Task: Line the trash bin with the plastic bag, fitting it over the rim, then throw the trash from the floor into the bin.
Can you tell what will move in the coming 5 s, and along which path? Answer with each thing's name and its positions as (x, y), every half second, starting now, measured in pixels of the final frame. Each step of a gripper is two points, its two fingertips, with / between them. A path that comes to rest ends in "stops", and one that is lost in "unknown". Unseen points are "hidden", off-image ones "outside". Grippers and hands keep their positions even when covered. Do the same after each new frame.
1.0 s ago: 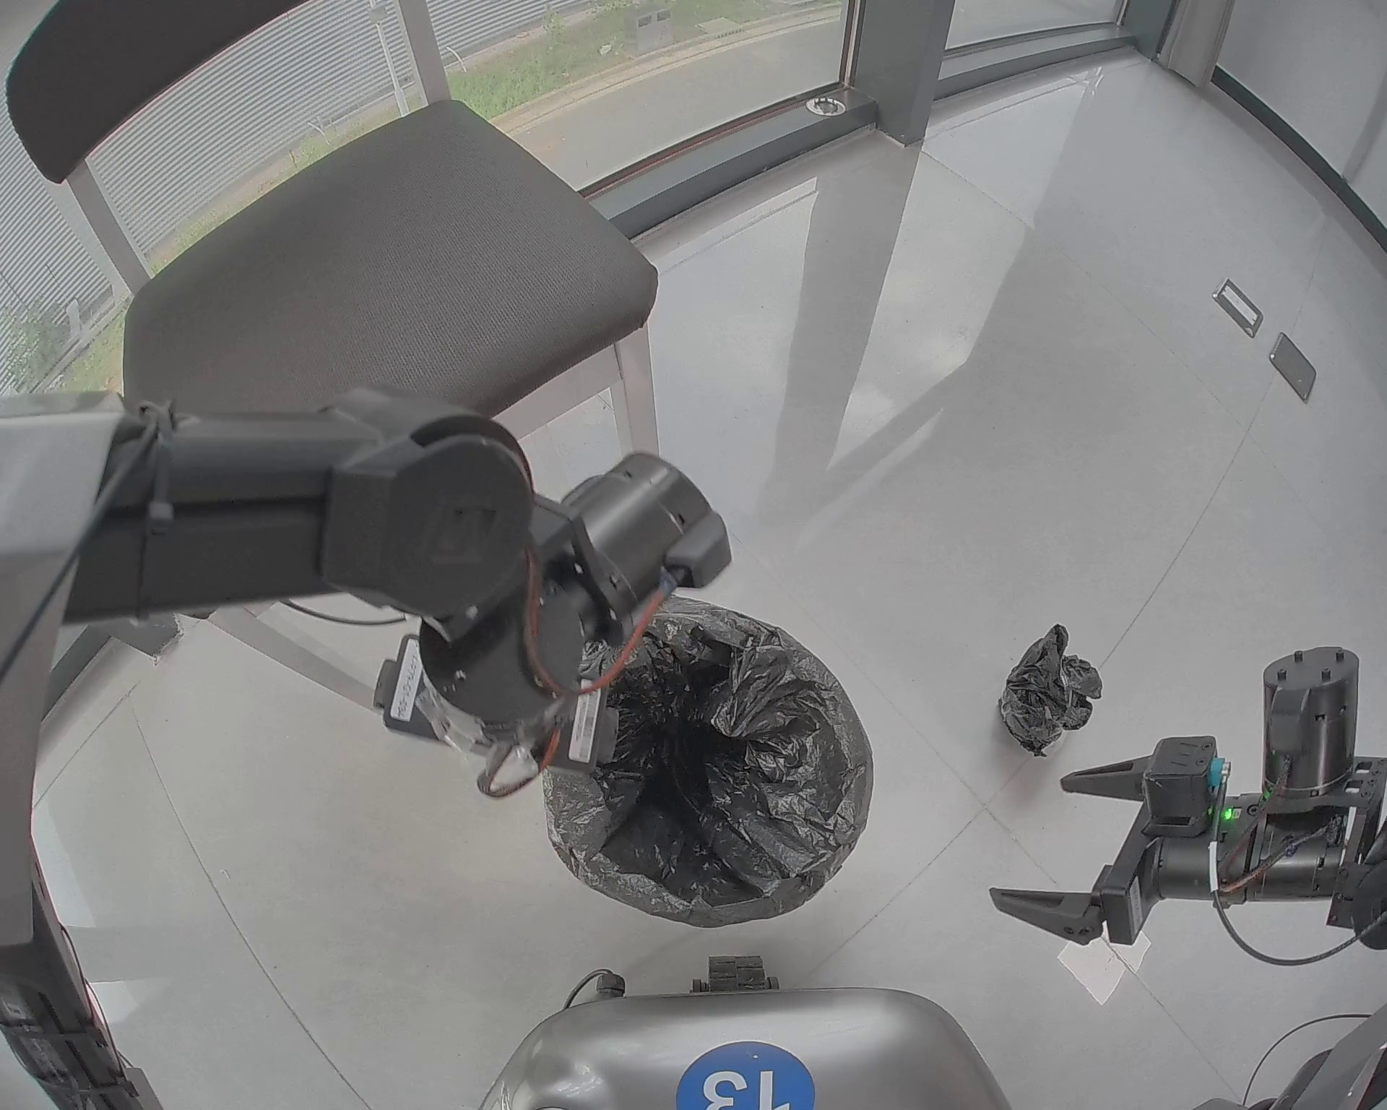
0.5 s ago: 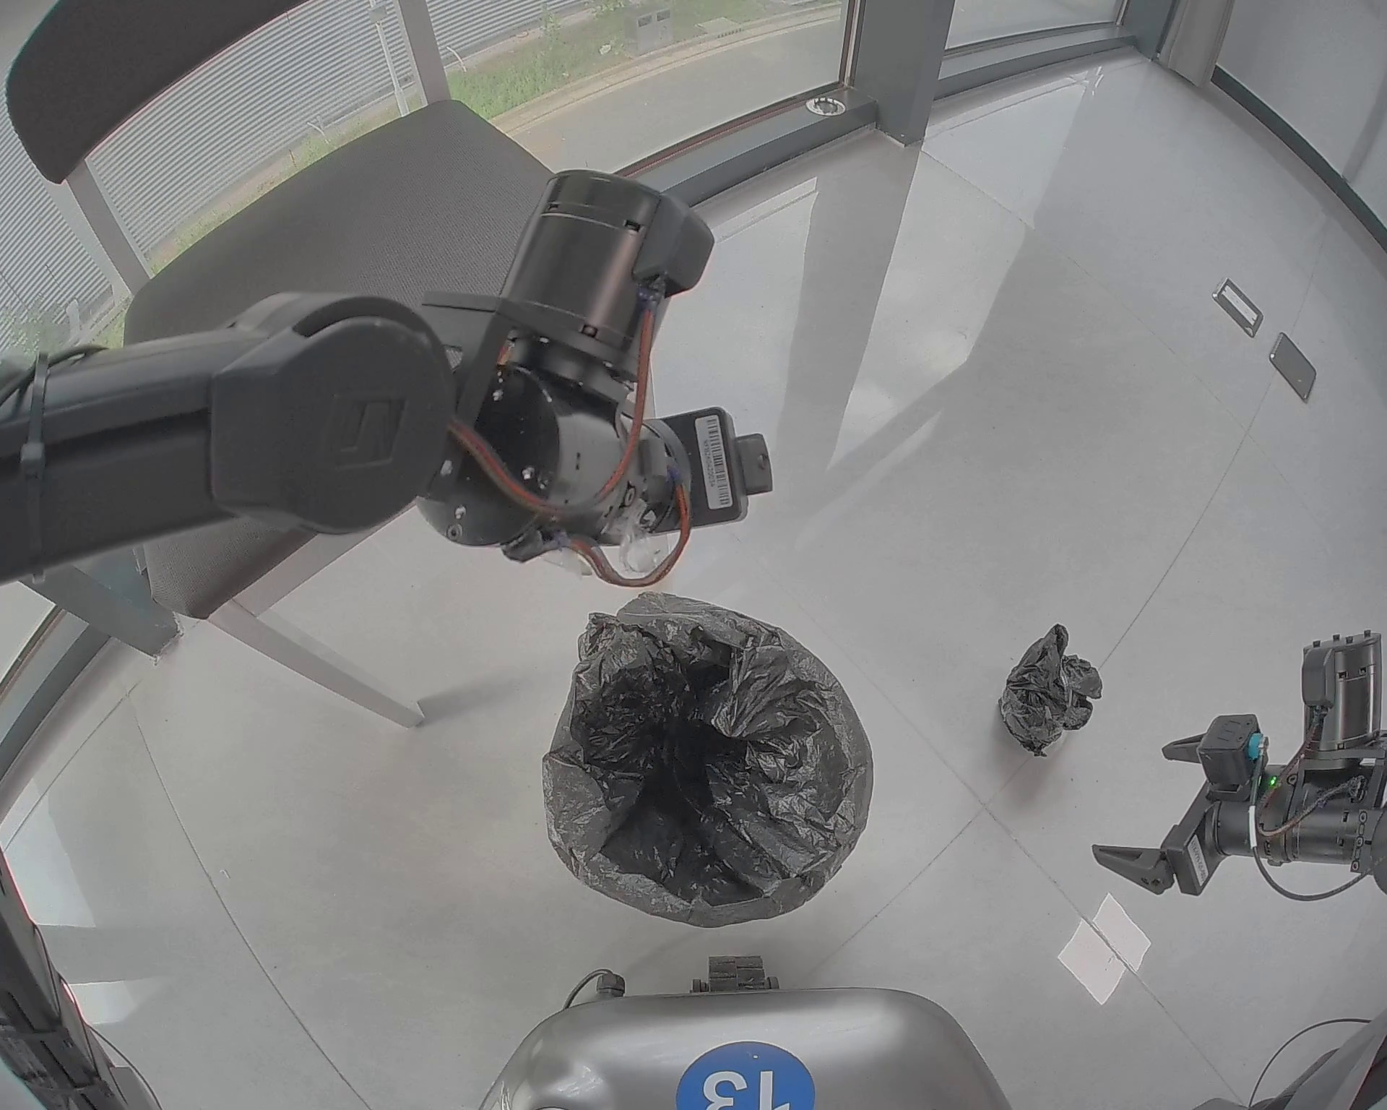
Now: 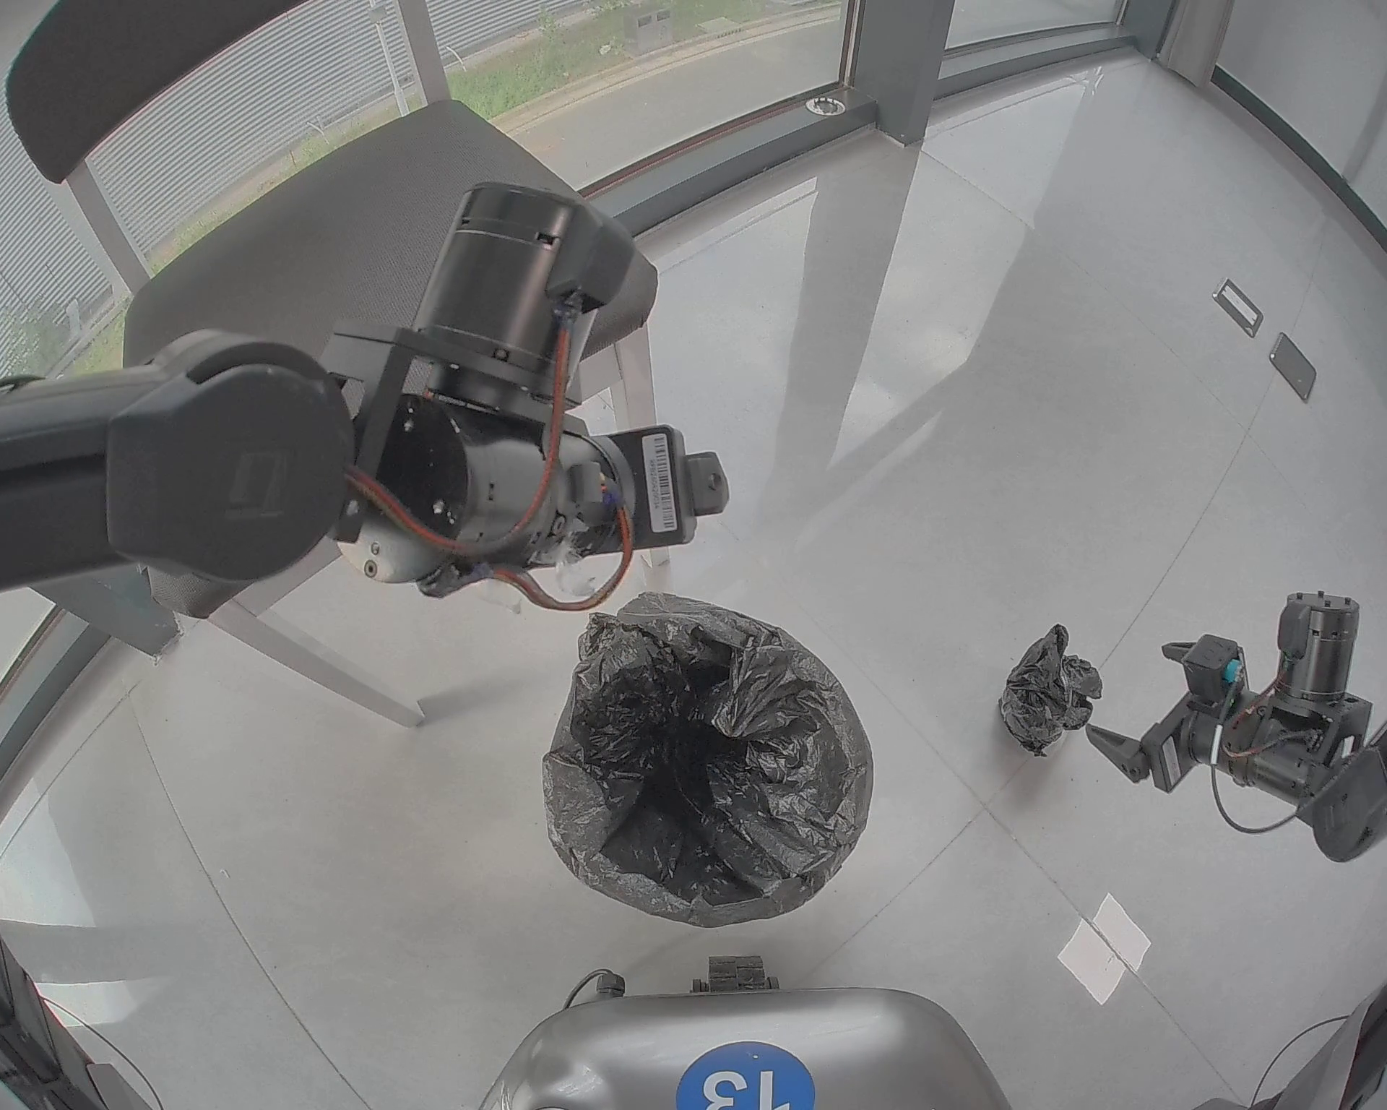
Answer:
crumpled black and white plastic trash: (1049, 692) (1049, 692) (1049, 692) (1042, 687) (1053, 666) (969, 579) (793, 619) (745, 708) (713, 772) (668, 799) (673, 804)
dark gray chair with white legs: (353, 317) (353, 317) (348, 308) (342, 306) (338, 314) (336, 323) (331, 327) (327, 332) (324, 335) (322, 343) (330, 368)
robot's left gripper: (563, 514)/(723, 492) (441, 467)/(596, 434) (386, 451)/(537, 413) (357, 462)/(506, 427) (347, 479)/(496, 444) (338, 492)/(487, 460) (320, 498)/(469, 468) (309, 512)/(456, 484) (300, 511)/(447, 483) (284, 520)/(430, 491) (208, 545)/(348, 558)
robot's right gripper: (1093, 726)/(1165, 653) (1049, 687)/(1118, 625) (1035, 708)/(1100, 654) (1043, 697)/(1046, 694) (1052, 676)/(1055, 673) (985, 593)/(989, 589) (790, 639)/(795, 633) (767, 747)/(771, 740) (702, 839)/(750, 754) (686, 865)/(765, 726) (853, 760)/(937, 658)

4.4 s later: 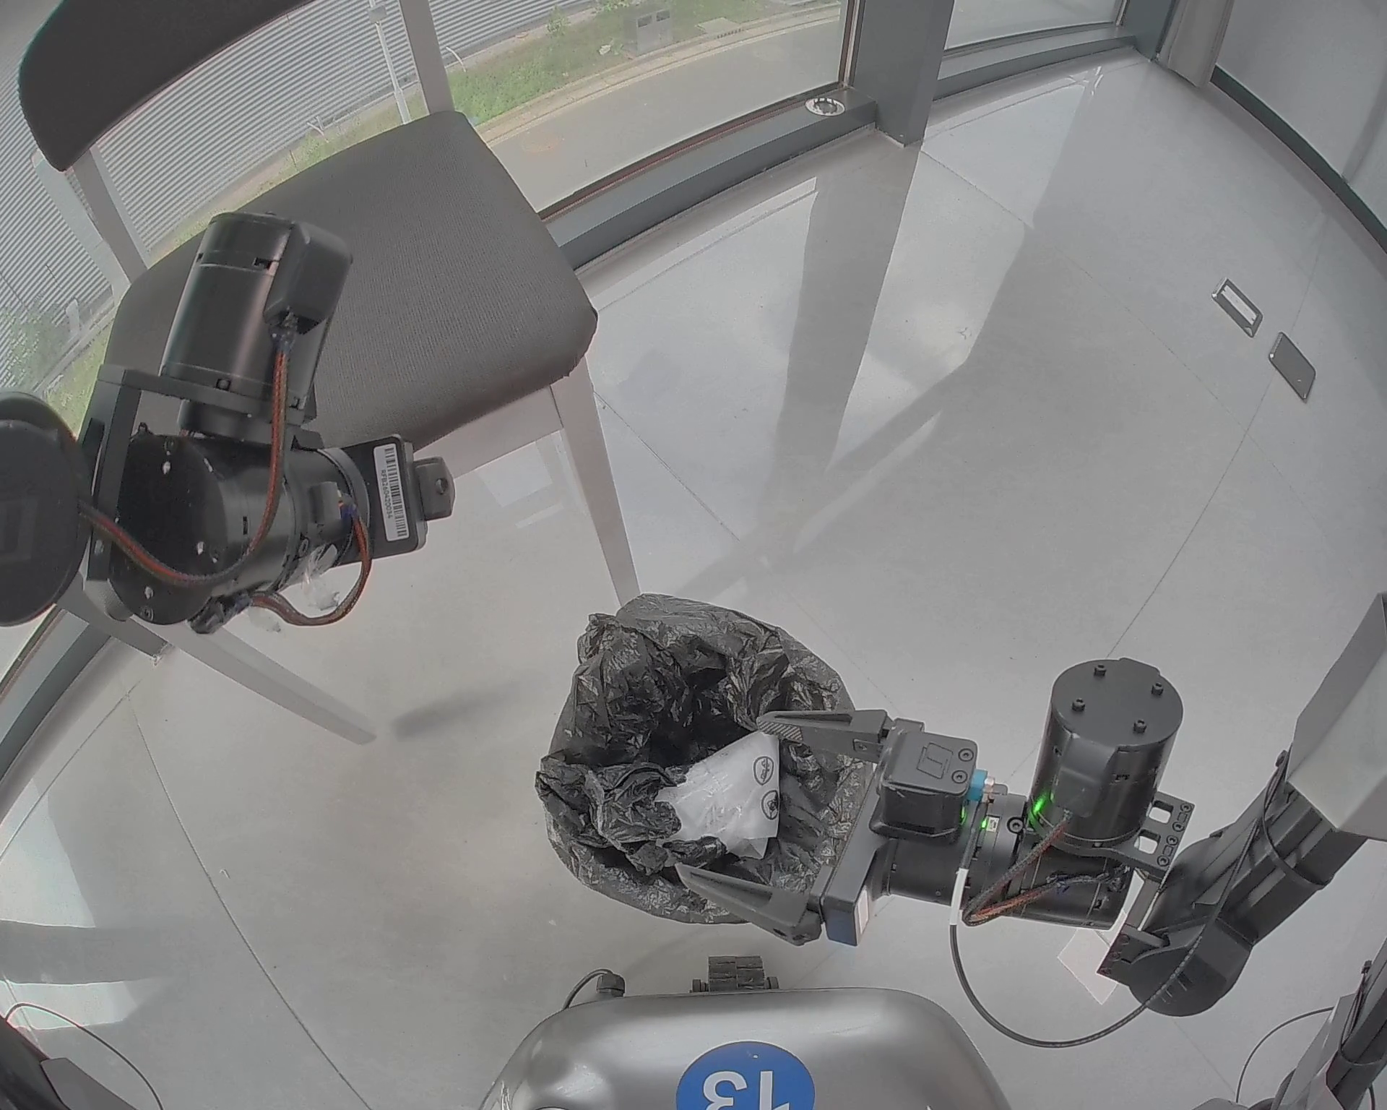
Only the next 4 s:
dark gray chair with white legs: (321, 338) (328, 363) (336, 388) (343, 413) (351, 438) stops
robot's left gripper: (288, 516)/(434, 486) (237, 543)/(380, 536) (102, 548)/(231, 586) (45, 678)/(159, 705) outside/(34, 881) (4, 938)/(80, 944) (82, 937)/(185, 997) stops
robot's right gripper: (684, 868)/(763, 729) (799, 791)/(880, 679) (1104, 744)/(1188, 663) (1267, 875)/(1353, 792) (1289, 950)/(1375, 878) (1290, 953)/(1373, 877) (1301, 939)/(1376, 880) stops

